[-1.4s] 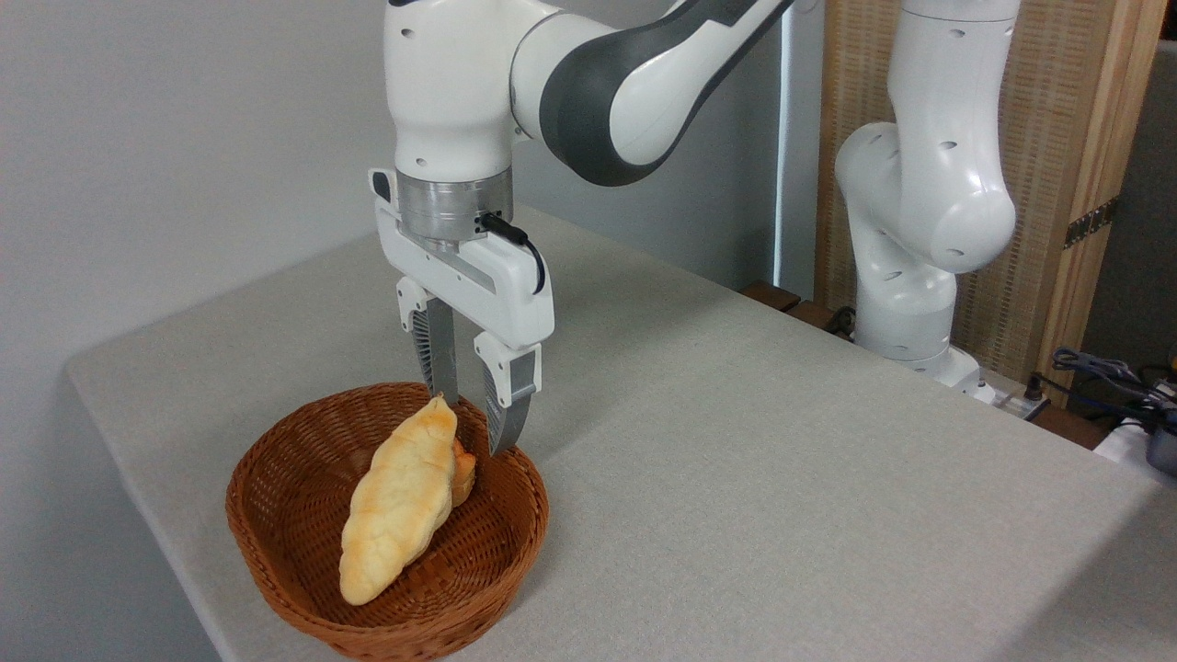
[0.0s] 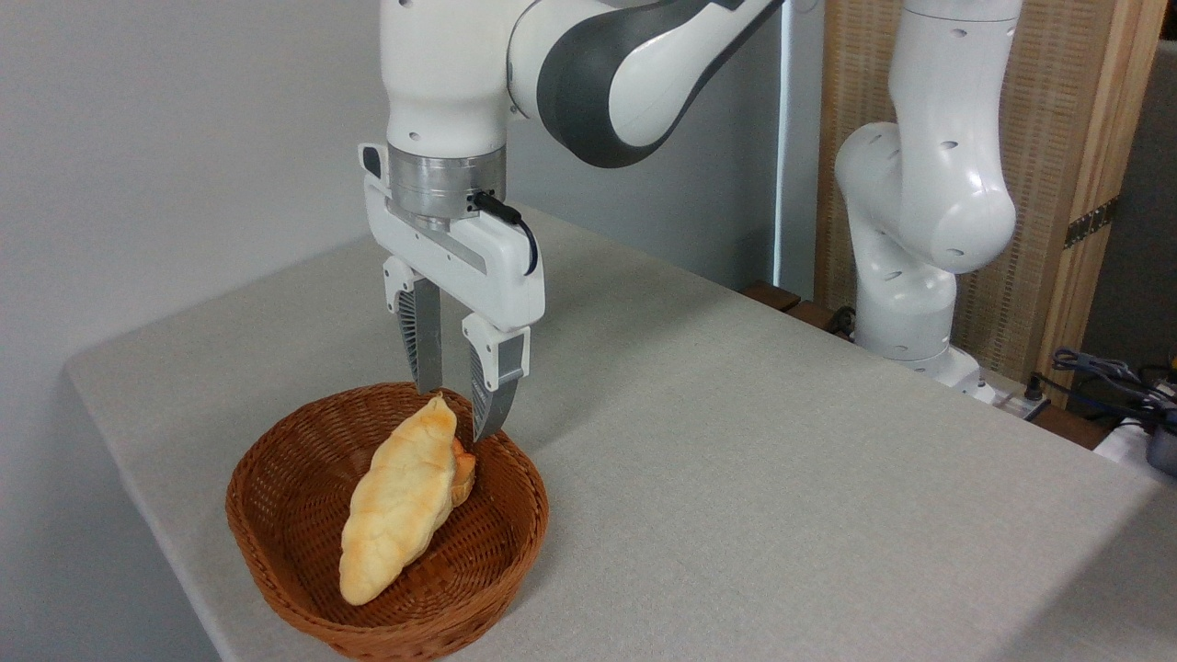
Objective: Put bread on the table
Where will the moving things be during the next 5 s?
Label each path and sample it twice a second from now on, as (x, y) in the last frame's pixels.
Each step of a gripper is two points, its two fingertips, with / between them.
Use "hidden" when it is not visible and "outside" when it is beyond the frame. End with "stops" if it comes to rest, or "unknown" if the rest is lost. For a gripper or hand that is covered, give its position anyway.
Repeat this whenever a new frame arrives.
long braided bread loaf: (399, 500) (399, 500) (399, 500) (399, 500) (399, 500) (405, 509) (409, 514) (408, 509) (433, 466) (510, 394) (549, 379)
robot gripper: (429, 392)/(480, 441) (418, 385)/(470, 435) (407, 378)/(460, 428) (397, 384)/(451, 434) (392, 424)/(446, 471) (389, 459)/(431, 506) (386, 478)/(419, 525) (386, 472)/(415, 519) (410, 433)/(439, 474) (486, 368)/(518, 402) (527, 357)/(558, 390)

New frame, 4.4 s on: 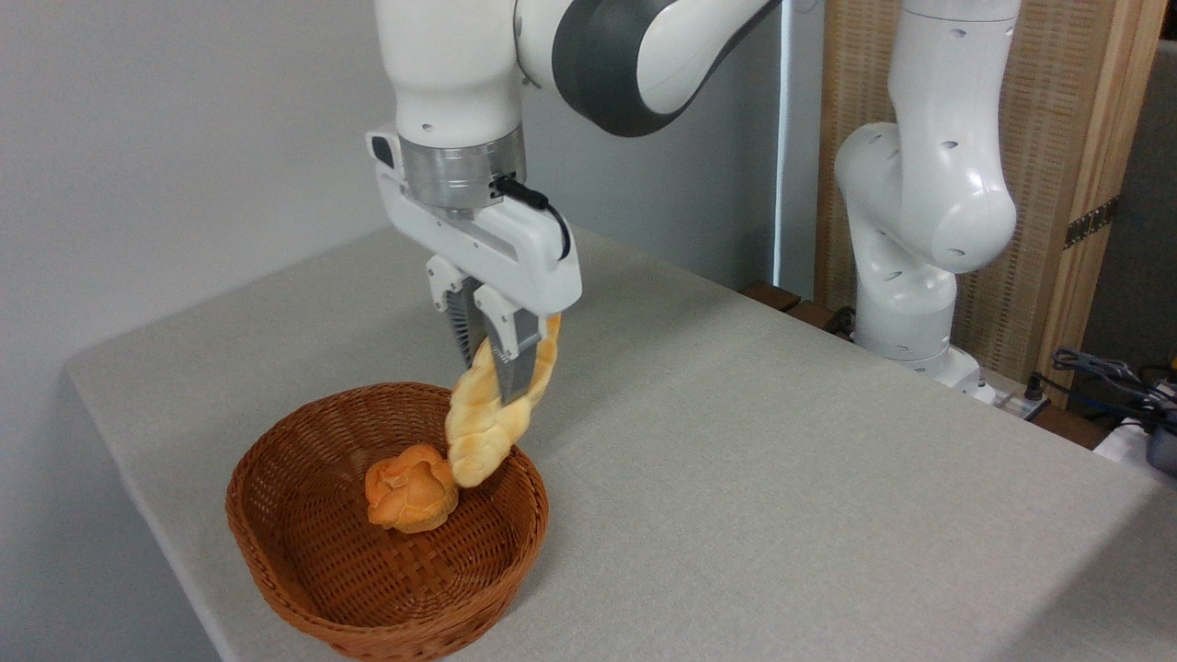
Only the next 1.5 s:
long braided bread loaf: (502, 397) (541, 382) (574, 369) (585, 368)
robot gripper: (478, 370)/(509, 405) (519, 359)/(550, 392) (547, 351)/(584, 385) (530, 351)/(588, 395)

